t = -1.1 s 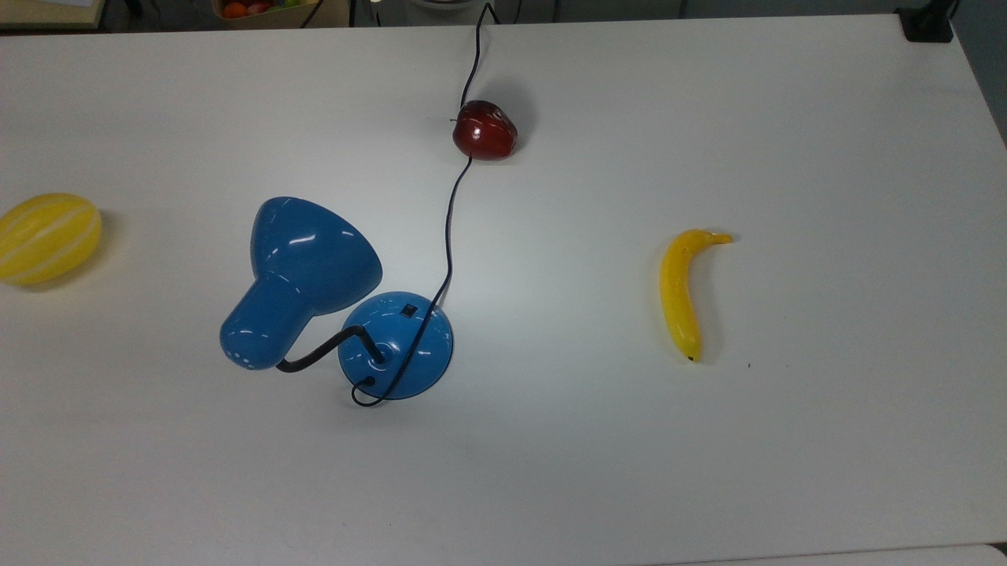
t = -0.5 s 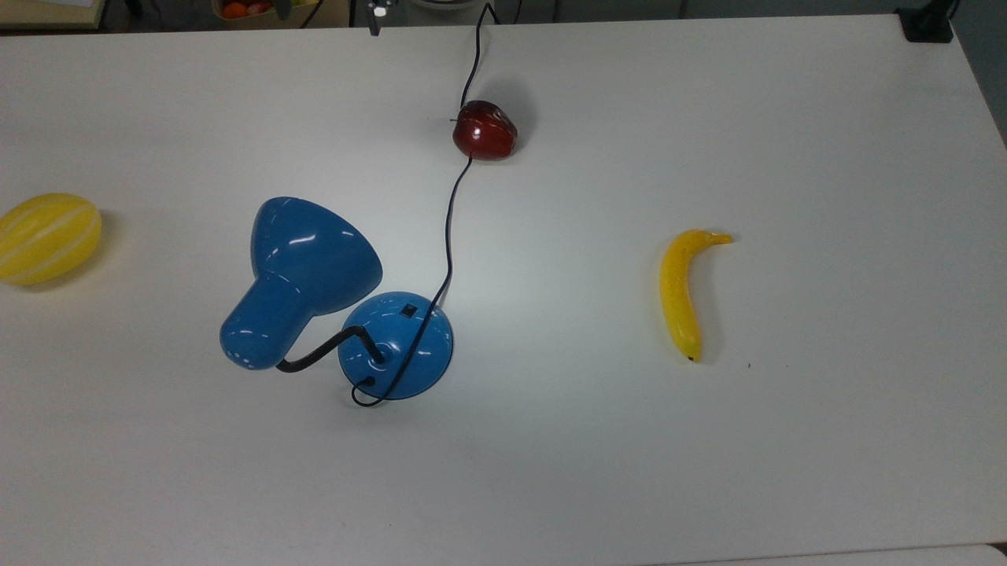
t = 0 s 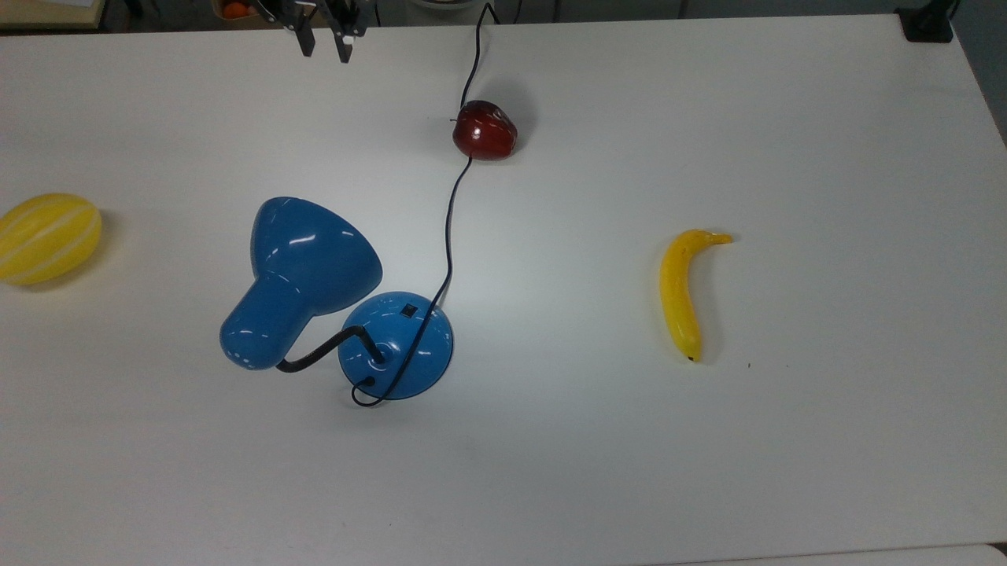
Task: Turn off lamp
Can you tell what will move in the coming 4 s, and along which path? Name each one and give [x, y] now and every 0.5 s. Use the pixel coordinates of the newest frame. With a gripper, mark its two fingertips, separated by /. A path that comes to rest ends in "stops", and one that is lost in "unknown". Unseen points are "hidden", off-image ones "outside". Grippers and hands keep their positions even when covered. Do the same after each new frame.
robot gripper: [307, 53]/[345, 61] [343, 146]/[350, 148] [372, 252]/[378, 252] [393, 297]/[399, 297] [403, 315]/[409, 315] [403, 316]/[409, 316] [404, 310]/[411, 310] [392, 254]/[404, 256] [357, 159]/[384, 165]

